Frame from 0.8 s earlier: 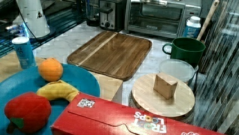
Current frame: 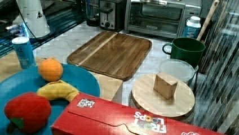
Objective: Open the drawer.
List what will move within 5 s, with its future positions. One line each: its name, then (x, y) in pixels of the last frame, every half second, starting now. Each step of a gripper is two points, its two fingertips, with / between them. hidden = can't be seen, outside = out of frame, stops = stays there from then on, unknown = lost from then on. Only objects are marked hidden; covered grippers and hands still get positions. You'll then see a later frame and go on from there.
black robot gripper: outside (109, 17)/(122, 10) (97, 25)/(111, 18) (83, 35)/(98, 27) (74, 43)/(90, 35) (75, 49)/(92, 41) (73, 58)/(90, 50) (70, 67)/(87, 60) (69, 70)/(86, 62) (70, 70)/(88, 63) (73, 70)/(96, 66)

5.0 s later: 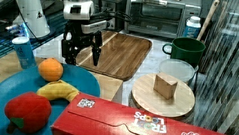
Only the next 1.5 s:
black robot gripper: (73, 70)/(96, 66) (83, 62)/(102, 58) (93, 55)/(109, 51) (103, 47)/(116, 44)

